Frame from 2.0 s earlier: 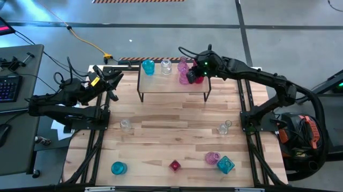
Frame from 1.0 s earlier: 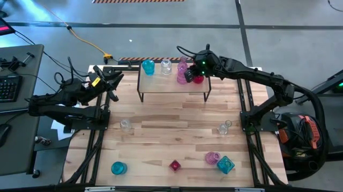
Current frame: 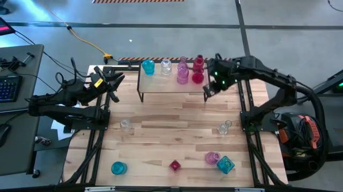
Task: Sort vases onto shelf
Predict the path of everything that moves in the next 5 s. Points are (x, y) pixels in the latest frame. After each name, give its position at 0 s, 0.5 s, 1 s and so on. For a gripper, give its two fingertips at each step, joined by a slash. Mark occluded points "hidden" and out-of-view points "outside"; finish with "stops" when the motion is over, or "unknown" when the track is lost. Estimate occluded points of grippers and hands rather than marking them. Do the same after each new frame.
robot's left gripper: (124, 73)/(125, 75) (124, 73)/(125, 75) (124, 73)/(125, 75) (124, 73)/(125, 75) (124, 73)/(125, 75) (124, 74)/(125, 75) (124, 74)/(125, 75) (124, 74)/(125, 75) (124, 74)/(125, 75) (124, 74)/(126, 76) (130, 76)/(131, 79)
robot's right gripper: (211, 90)/(213, 89) (225, 111)/(228, 110) (230, 121)/(233, 120) (229, 124)/(232, 124) (228, 124)/(230, 124) (228, 122)/(231, 122) (228, 123)/(230, 123) (227, 123)/(230, 123) (226, 124)/(229, 124) (228, 124)/(228, 124) (224, 124)/(224, 124)

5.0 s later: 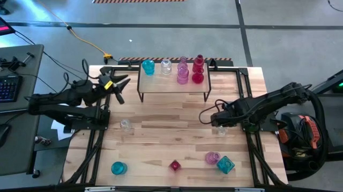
clear faceted glass vase: (221, 129) (214, 127) (207, 125) (192, 120) (179, 110) (177, 107) (175, 109) (176, 109) (176, 109) (173, 108) (171, 108)
robot's left gripper: (129, 76)/(131, 78) (134, 77)/(138, 83) (140, 82)/(142, 87) (145, 86)/(147, 92) (153, 91)/(154, 97) (163, 96)/(163, 101) (174, 100)/(173, 106) (176, 103)/(176, 108) (177, 101)/(176, 107) stops
robot's right gripper: (225, 124)/(225, 124) (221, 123)/(221, 123) (210, 122)/(210, 122) (196, 115)/(196, 115) (187, 104)/(187, 104) (184, 100)/(184, 100) (181, 102)/(181, 102) (180, 100)/(180, 100) (180, 100)/(180, 100) (176, 100)/(176, 100) (175, 100)/(175, 100)

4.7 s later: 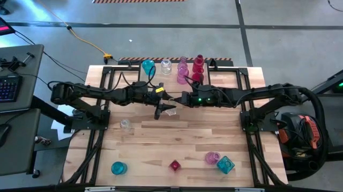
clear faceted glass vase: (171, 108) (171, 109) (171, 109) (171, 108) (170, 107) (167, 104) (164, 90) (166, 84) (166, 79) stops
robot's left gripper: (177, 101)/(177, 106) (177, 102)/(177, 105) (177, 102)/(176, 106) (177, 101)/(176, 104) (176, 101)/(176, 104) (174, 100)/(173, 103) (168, 81)/(169, 84) (169, 75)/(170, 78) (169, 70)/(170, 73) stops
robot's right gripper: (175, 100)/(175, 100) (175, 100)/(175, 100) (174, 100)/(174, 100) (174, 98)/(174, 98) (174, 99)/(174, 99) (174, 96)/(174, 96) (180, 90)/(180, 90) (191, 83)/(191, 83) (210, 86)/(210, 86) (210, 99)/(210, 99) (208, 102)/(208, 102)

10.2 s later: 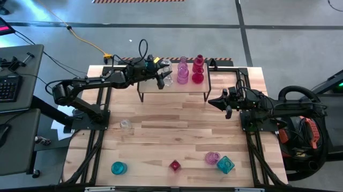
robot's left gripper: (170, 65)/(172, 71) (169, 63)/(172, 69) (168, 61)/(170, 67) (158, 72)/(160, 78) (144, 86)/(146, 92) (129, 103)/(132, 108) (124, 114)/(126, 117) (120, 119)/(123, 122) (120, 118)/(123, 122) (121, 120)/(124, 123) (121, 121)/(123, 124)

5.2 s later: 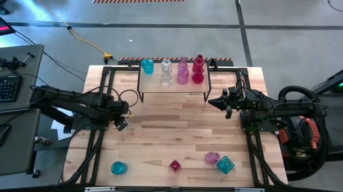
small clear glass vase: (125, 125) (127, 122) (128, 120) (130, 117) (141, 106) (152, 96) (159, 93) (160, 90) (161, 87) stops
robot's left gripper: (121, 121)/(123, 124) (122, 122)/(123, 124) (122, 123)/(122, 123) (128, 116)/(128, 116) (138, 101)/(138, 102) (148, 94)/(148, 94) (157, 90)/(156, 91) (161, 87)/(161, 87) (162, 84)/(162, 84) stops

